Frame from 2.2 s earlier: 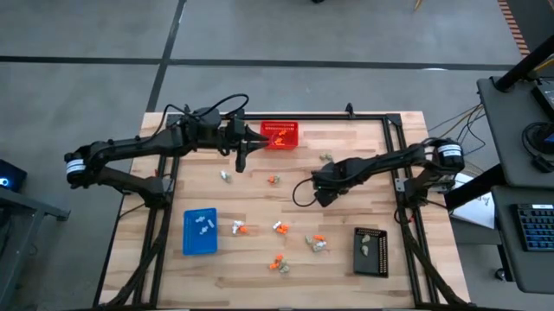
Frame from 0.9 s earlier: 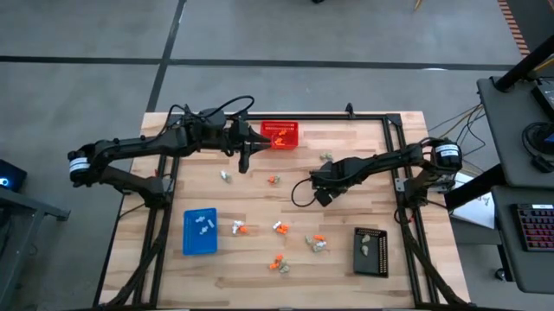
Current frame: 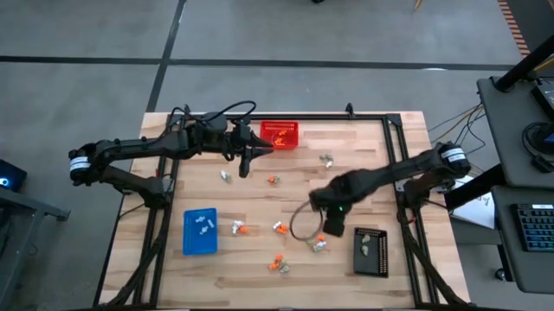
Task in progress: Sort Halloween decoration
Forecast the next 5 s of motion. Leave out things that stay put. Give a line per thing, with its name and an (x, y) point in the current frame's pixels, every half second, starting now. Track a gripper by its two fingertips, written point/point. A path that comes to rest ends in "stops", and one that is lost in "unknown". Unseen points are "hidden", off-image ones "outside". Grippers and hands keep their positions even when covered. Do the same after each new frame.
robot's left gripper: (273, 146)/(273, 150) (273, 145)/(274, 149) (274, 145)/(274, 148) (274, 145)/(274, 148) (274, 145)/(274, 148) (290, 162)/(290, 165) (309, 178)/(309, 181) (311, 182)/(311, 185) (323, 187)/(323, 190) (328, 190)/(328, 194) (328, 190)/(328, 198)
robot's right gripper: (332, 217)/(333, 213) (352, 251)/(354, 247) (372, 249)/(373, 245) (377, 242)/(378, 238) (376, 245)/(378, 238) (360, 246)/(362, 239) (338, 218)/(339, 212) (321, 205)/(322, 198) stops

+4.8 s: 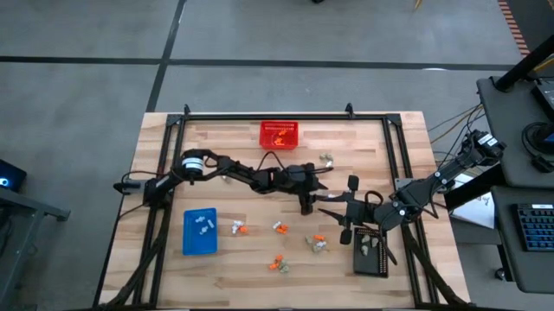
robot's left gripper: (328, 190)/(328, 197) (328, 190)/(329, 199) (328, 188)/(329, 197) (328, 189)/(329, 198) (329, 192)/(329, 200) (332, 194)/(332, 202) (334, 197)/(334, 202) (332, 195)/(332, 197) (308, 190)/(307, 191) (241, 196)/(241, 198) (205, 220)/(205, 222)

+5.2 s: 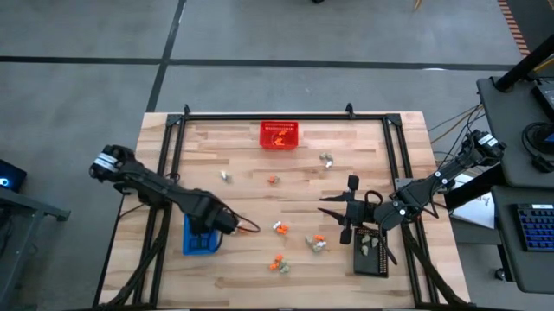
robot's left gripper: (200, 226)/(200, 227) (202, 229)/(202, 232) (201, 224)/(201, 233) (224, 204)/(224, 208) (236, 189)/(236, 192) (235, 166)/(235, 168) (236, 152)/(237, 154) stops
robot's right gripper: (319, 207)/(320, 201) (318, 207)/(319, 201) (319, 207)/(319, 201) (313, 197)/(315, 190) (307, 171)/(309, 166) (314, 152)/(318, 149) (317, 151)/(320, 148) (325, 159)/(327, 155) (326, 161)/(326, 156) (324, 155)/(324, 150) (322, 155)/(322, 148)

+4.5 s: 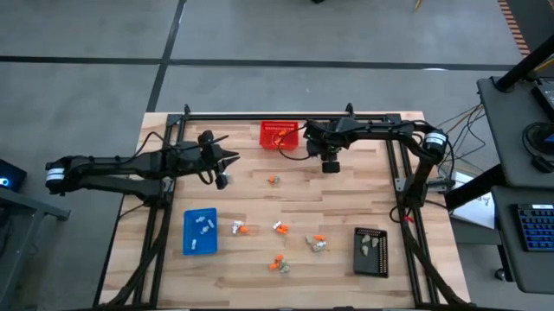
robot's right gripper: (324, 155)/(324, 150) (322, 155)/(322, 148) (322, 158)/(322, 149) (322, 159)/(322, 150) (322, 160)/(323, 151) (320, 157)/(320, 151) (315, 151)/(315, 149) (308, 151)/(308, 149) (314, 174)/(315, 172) (313, 183)/(314, 181) (322, 193)/(323, 192)

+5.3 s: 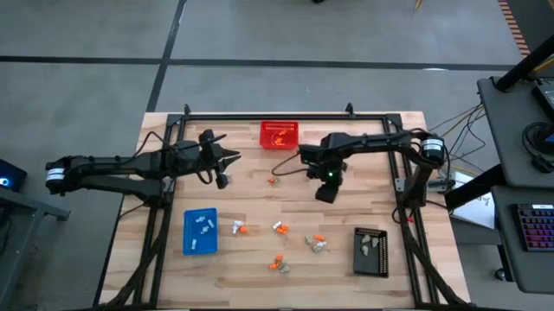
robot's left gripper: (240, 153)/(240, 155) (240, 153)/(240, 155) (240, 153)/(241, 155) (240, 152)/(241, 154) (240, 152)/(241, 154) (243, 156)/(244, 158) (244, 157)/(244, 159) (239, 168)/(240, 170) (220, 175)/(220, 177) (221, 175)/(222, 177) (228, 200)/(229, 201)
robot's right gripper: (330, 199)/(330, 197) (355, 227)/(356, 225) (369, 260)/(370, 258) (367, 256)/(368, 254) (380, 245)/(382, 243) (346, 221)/(346, 218) (298, 199)/(298, 196) (292, 198)/(292, 195) stops

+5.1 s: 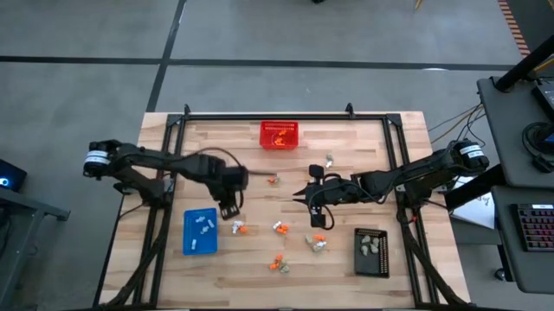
robot's left gripper: (232, 205)/(233, 207) (237, 214)/(237, 218) (241, 216)/(240, 223) (240, 218)/(239, 225) (241, 213)/(240, 219) (241, 211)/(240, 218) (240, 213)/(239, 219) (240, 213)/(239, 220) (240, 216)/(239, 219) (243, 215)/(243, 215) (236, 211)/(236, 212)
robot's right gripper: (293, 198)/(293, 195) (295, 207)/(295, 204) (300, 212)/(300, 210) stops

